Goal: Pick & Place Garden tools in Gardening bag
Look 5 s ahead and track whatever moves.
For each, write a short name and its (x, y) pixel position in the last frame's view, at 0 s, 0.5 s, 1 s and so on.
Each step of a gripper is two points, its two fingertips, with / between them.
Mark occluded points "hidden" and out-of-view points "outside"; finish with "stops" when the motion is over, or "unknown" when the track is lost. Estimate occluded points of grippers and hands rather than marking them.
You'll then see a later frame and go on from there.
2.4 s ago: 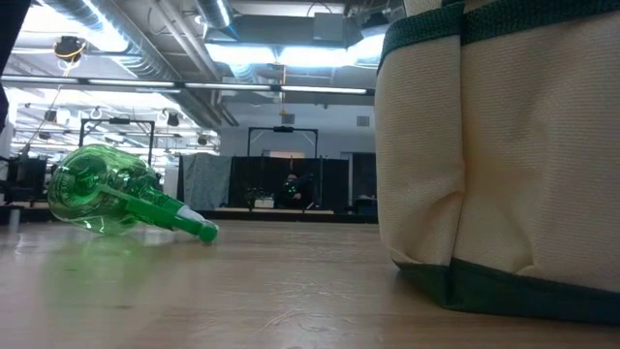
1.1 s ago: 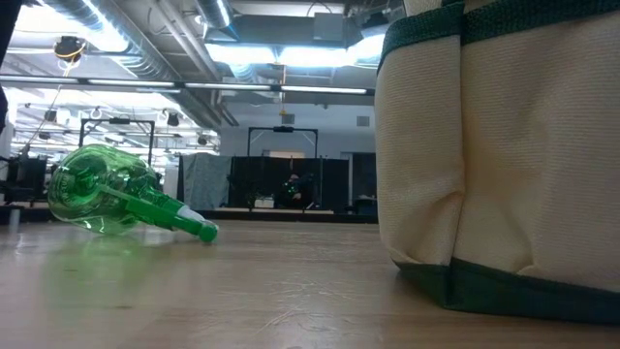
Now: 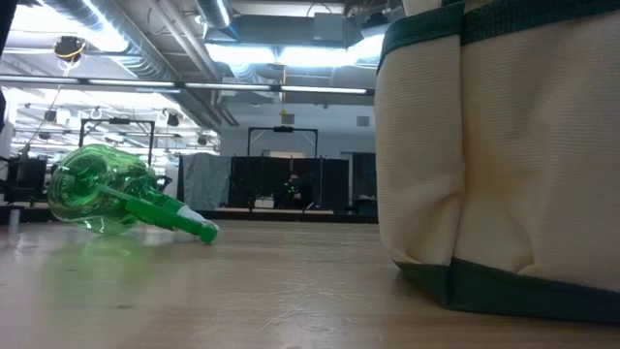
beige and green gardening bag: (504, 155) (505, 155) (507, 155) (505, 153) (507, 154) (506, 155) (493, 157) (492, 156) (511, 156) (517, 158) (518, 159)
metal hand rake: hidden hidden hidden hidden hidden hidden (477, 82) (457, 82) hidden hidden hidden

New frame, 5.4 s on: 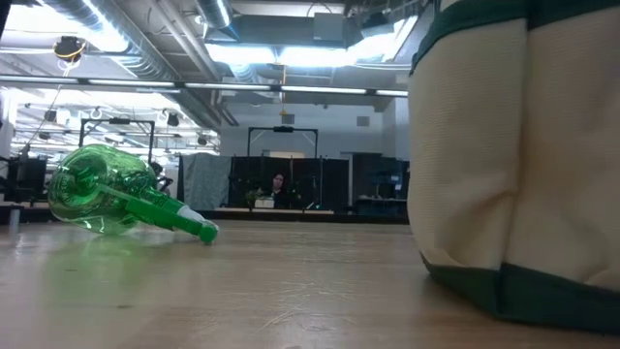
beige and green gardening bag: (519, 160) (517, 159) (517, 159) (517, 159) (514, 158) (508, 158) (505, 157) (510, 157) (506, 158) stops
robot's left gripper: outside outside outside (443, 10)/outside (433, 27)/(446, 13) (416, 69)/(416, 69) (419, 42)/(419, 42) (419, 45)/(420, 45) (409, 68)/(410, 67) (403, 74)/(403, 74) (399, 77)/(399, 77)

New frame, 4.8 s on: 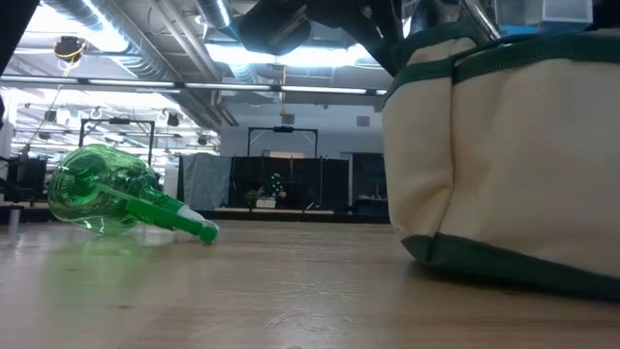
green pruning shears: hidden hidden hidden hidden hidden hidden hidden (607, 58) (601, 73) (602, 82) (608, 79)
metal hand rake: (510, 95) (495, 97) (490, 99) (494, 98) (508, 96) (506, 100) (496, 101) (465, 107) (466, 108) (472, 110) (476, 107)
metal trowel: (436, 97) (436, 97) (436, 97) (436, 97) (436, 97) (436, 97) (437, 98) (442, 102) (444, 104) (447, 105) (451, 103)
robot's right gripper: outside outside outside outside outside outside outside outside outside (580, 11)/(573, 19) outside/(596, 27)

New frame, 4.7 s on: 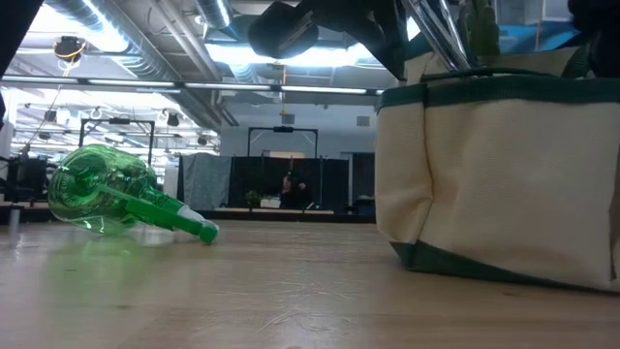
green pruning shears: (604, 82) (610, 78) (557, 82) (551, 90) (544, 97) (541, 102) stops
beige and green gardening bag: (502, 167) (504, 164) (480, 152) (478, 158) (476, 163) stops
metal hand rake: (475, 110) (478, 105) (404, 89) (396, 99) (388, 109) (384, 114) stops
metal trowel: (449, 105) (453, 102) (426, 87) (412, 98) (398, 110) (389, 116) stops
robot's left gripper: (404, 78)/(404, 78) (414, 73)/(415, 73) (378, 57)/(378, 57) (355, 94)/(357, 93) (317, 86)/(357, 63) (287, 16)/outside (288, 19)/outside (278, 73)/(301, 56) (266, 103)/(285, 81) (177, 123)/(181, 101) (213, 147)/(240, 128)
robot's right gripper: (603, 3)/(590, 17) outside outside outside outside outside outside outside outside outside (607, 65)/(604, 76)

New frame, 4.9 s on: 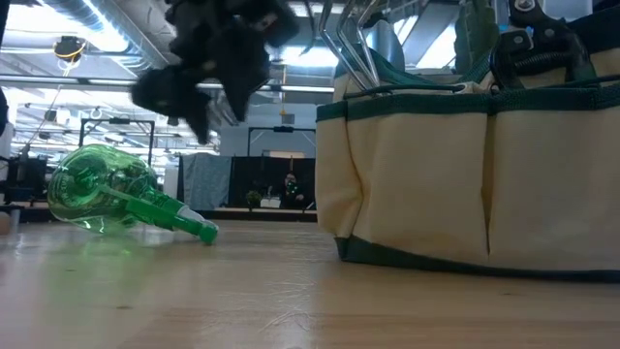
green pruning shears: (541, 102) (541, 102) (541, 102) (543, 103) (543, 102) (536, 95) (513, 98) (491, 100) (473, 102) stops
beige and green gardening bag: (475, 167) (475, 167) (475, 167) (478, 168) (484, 170) (495, 169) (499, 168) (503, 166) stops
metal hand rake: (384, 114) (384, 114) (384, 114) (387, 126) (391, 137) (394, 146) (392, 147) stops
metal trowel: (389, 116) (389, 116) (389, 116) (391, 119) (399, 120) (419, 118) hidden hidden hidden hidden hidden
wooden-handled garden tool: (4, 223) (8, 223) (9, 223) (10, 223) (13, 223) (16, 223) (17, 223) (18, 224) (20, 224) stops
robot's left gripper: (202, 143)/(234, 124) (226, 95)/(243, 58) (264, 164)/(290, 117) (349, 188)/(368, 166) (330, 217)/(340, 210) (347, 212)/(356, 206) (348, 197)/(355, 191) (277, 110)/(284, 101) (258, 36)/(263, 29) (275, 27)/(277, 25) (323, 39)/(323, 38)
robot's right gripper: outside (588, 106)/(587, 116) (564, 135)/(564, 144) (559, 126)/(559, 137) (568, 100)/(566, 113) outside outside outside outside outside outside

